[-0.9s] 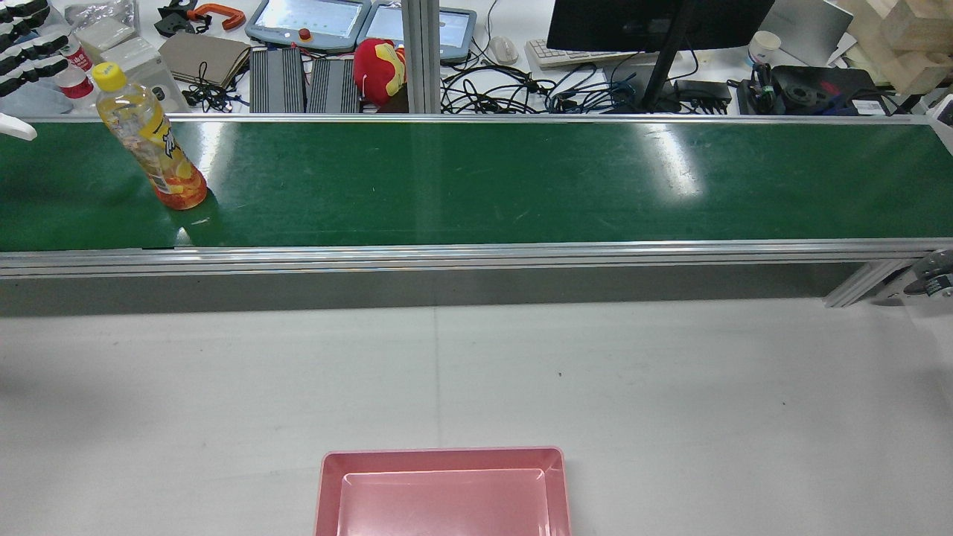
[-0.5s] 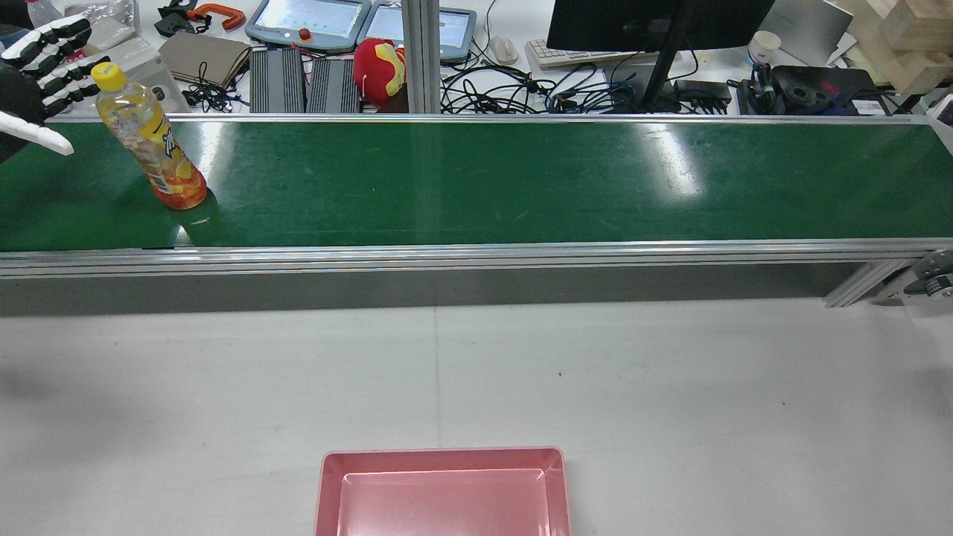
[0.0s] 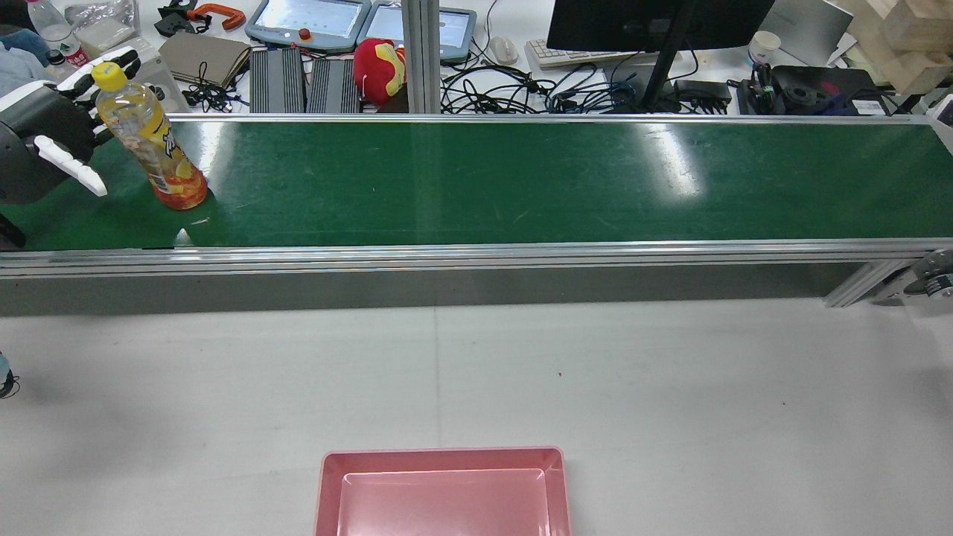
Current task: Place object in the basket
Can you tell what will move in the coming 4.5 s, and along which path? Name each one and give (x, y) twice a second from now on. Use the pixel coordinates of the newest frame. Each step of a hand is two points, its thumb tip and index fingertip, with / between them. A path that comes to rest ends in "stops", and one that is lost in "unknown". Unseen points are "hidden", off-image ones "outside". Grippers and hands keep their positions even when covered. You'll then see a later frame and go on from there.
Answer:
yellow-capped drink bottle: (152, 140) (152, 140) (152, 137) (153, 134) (215, 168) (338, 273) (417, 402) (419, 474) (404, 488) (404, 490)
five-fingered robot hand: (104, 192)/(134, 54) (134, 201)/(170, 65) (144, 180)/(169, 94) (154, 158)/(169, 123) (220, 187)/(228, 175) (340, 304)/(348, 289) (419, 444)/(430, 428) (430, 514)/(469, 459) (424, 520)/(485, 416) (427, 520)/(484, 405)

